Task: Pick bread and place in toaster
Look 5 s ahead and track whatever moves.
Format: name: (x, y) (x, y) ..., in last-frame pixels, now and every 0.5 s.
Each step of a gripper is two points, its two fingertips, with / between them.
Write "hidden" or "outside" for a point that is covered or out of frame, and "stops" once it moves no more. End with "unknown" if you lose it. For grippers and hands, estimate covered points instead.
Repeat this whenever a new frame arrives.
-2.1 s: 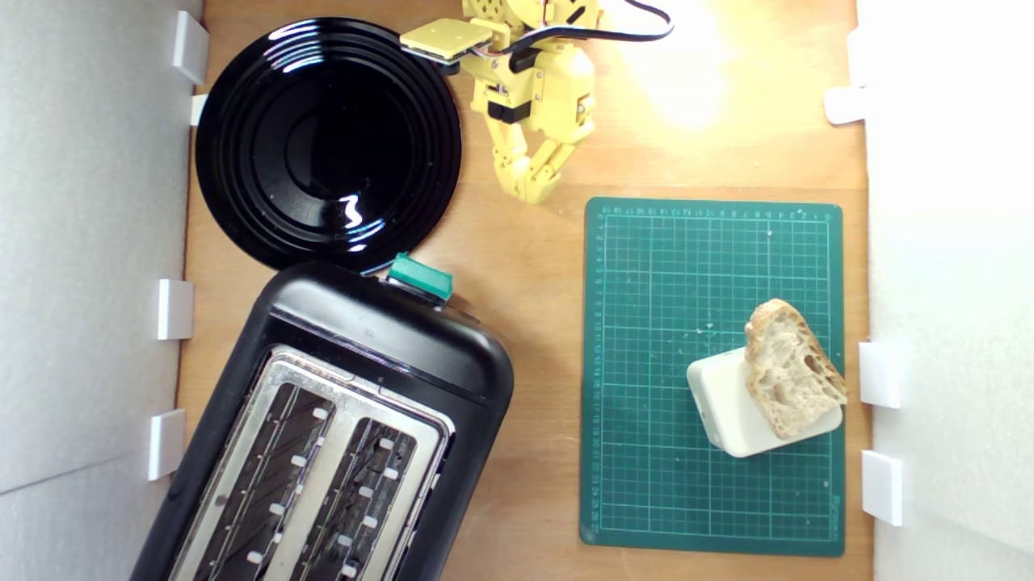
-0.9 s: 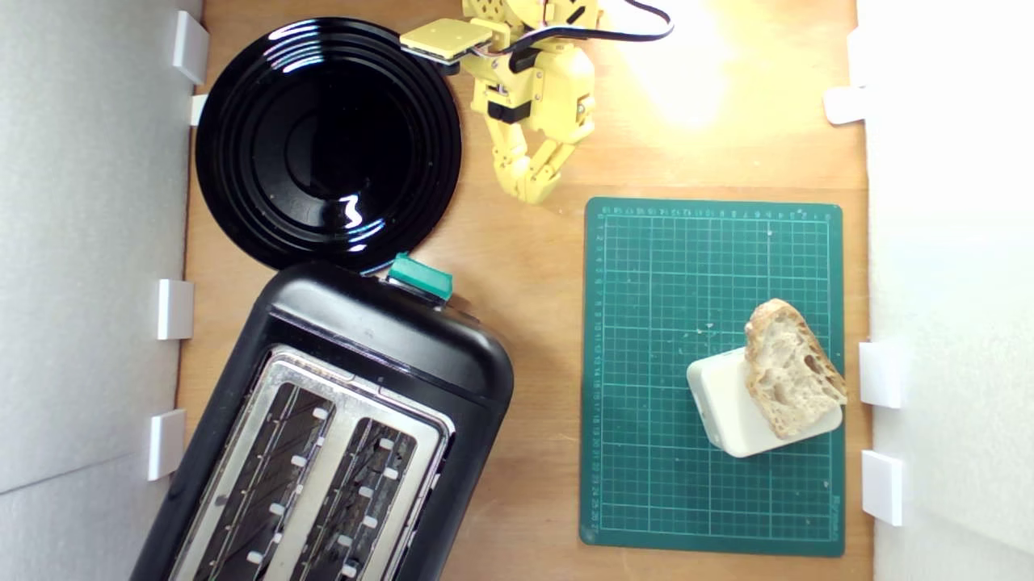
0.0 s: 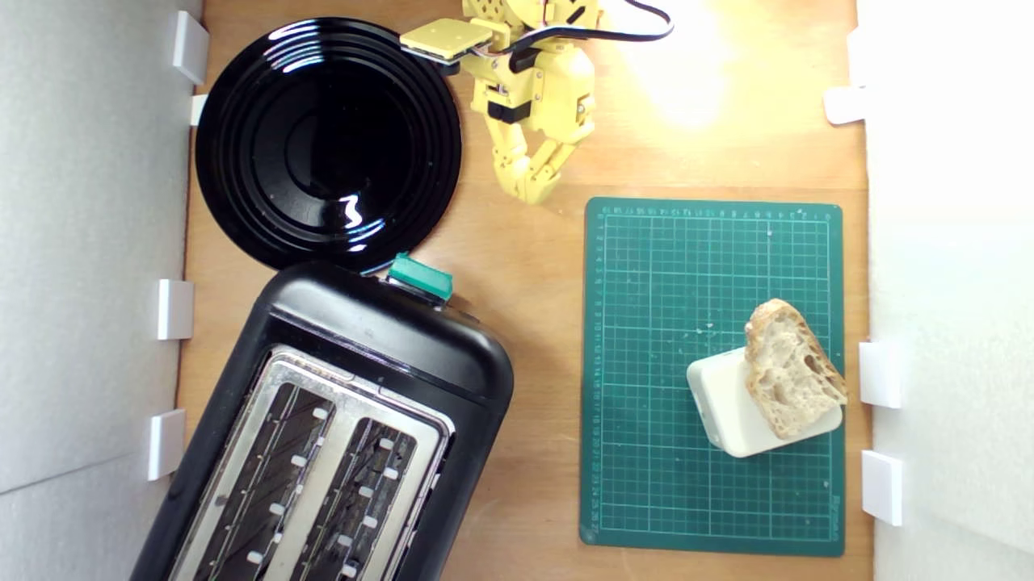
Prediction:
yellow robot gripper: (519, 195)/(532, 200) (519, 195)/(532, 200) (519, 195)/(532, 200) (528, 200)/(541, 205) (557, 215)/(570, 221) (586, 230)/(599, 236) (615, 240)/(627, 246) (644, 247)/(656, 251) (668, 271)/(678, 277) (689, 284)/(700, 290) (715, 281)/(727, 285)

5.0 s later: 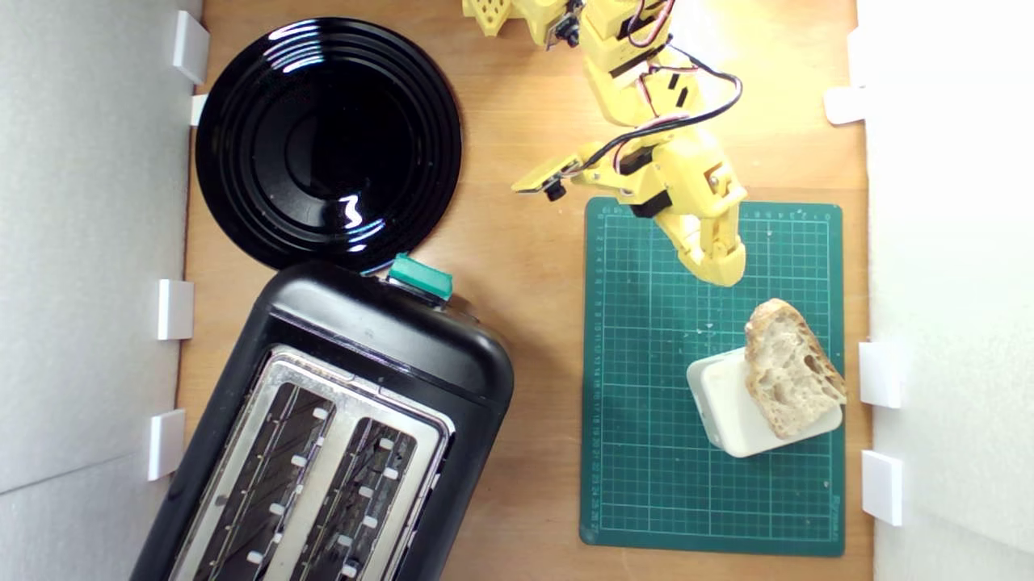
slice of bread: (792, 371) (792, 371) (792, 371) (792, 371) (792, 371) (792, 371) (792, 371) (792, 371) (792, 371) (798, 373) (794, 397)
yellow robot gripper: (717, 281)/(729, 284) (719, 284)/(730, 289) (716, 281)/(753, 289) (715, 289)/(756, 297) (714, 296)/(760, 306) (717, 313)/(764, 326) (737, 323)/(785, 334) (753, 328)/(805, 337) (756, 331)/(811, 342) (763, 332)/(795, 339) (759, 351)/(793, 361)

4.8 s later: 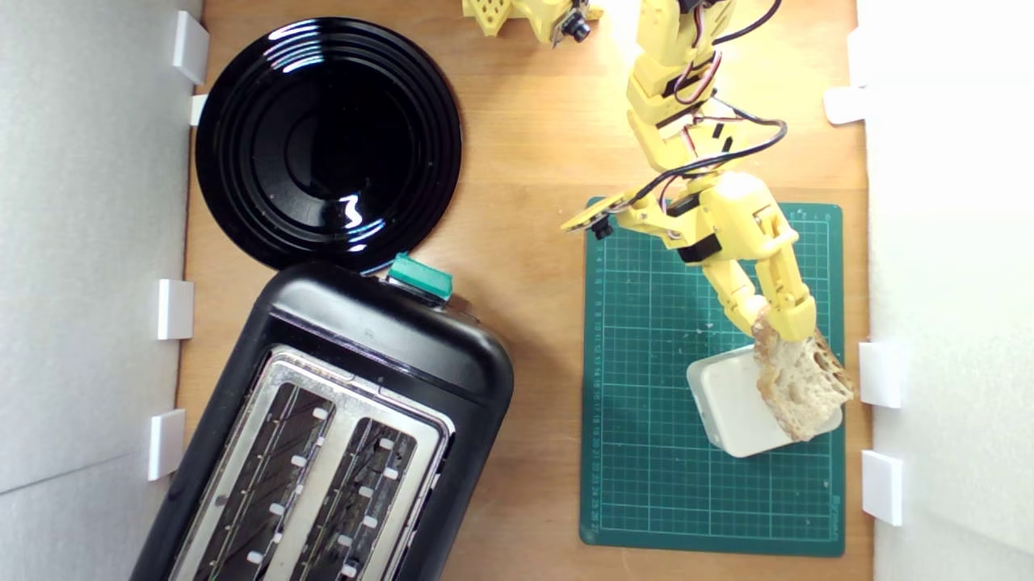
slice of bread: (798, 373) (788, 432) (827, 383) (746, 404) (592, 347) (467, 316) (351, 297) (251, 290) (242, 323) (254, 354) (261, 368)
yellow robot gripper: (763, 332)/(795, 339) (753, 378)/(790, 394) (758, 325)/(822, 317) (671, 330)/(760, 321) (542, 282)/(626, 282) (432, 250)/(510, 262) (328, 225)/(402, 251) (244, 209)/(310, 248) (232, 249)/(293, 289) (242, 281)/(305, 318) (247, 297)/(307, 334)

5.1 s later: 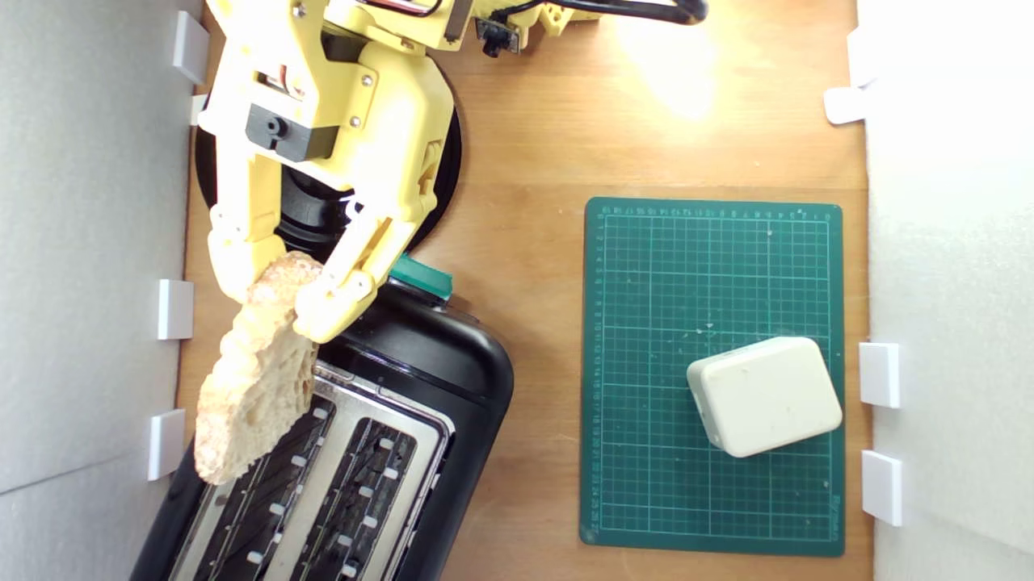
slice of bread: (262, 370) (262, 370) (252, 379) (259, 395) (267, 410) (273, 429) (277, 449) (282, 469) stops
yellow robot gripper: (247, 300)/(307, 337) (246, 300)/(307, 337) (238, 315)/(296, 350) (243, 334)/(301, 368) (248, 352)/(306, 387) (248, 374)/(312, 410) (243, 398)/(318, 437) (238, 421)/(324, 464) (194, 378)/(294, 437) (252, 319)/(356, 373) (399, 283)/(474, 317)

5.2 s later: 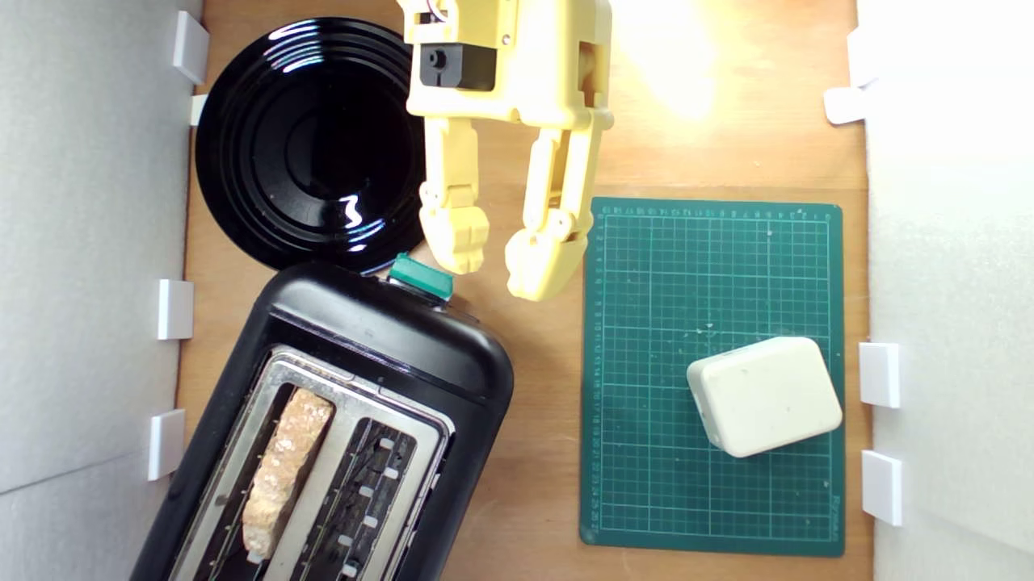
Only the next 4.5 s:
yellow robot gripper: (464, 271)/(525, 297) (513, 226)/(545, 235) (520, 201)/(545, 207) (527, 198)/(549, 203) (532, 196)/(551, 201) (538, 195)/(554, 199) (546, 191)/(561, 196) (554, 188)/(569, 193) stops

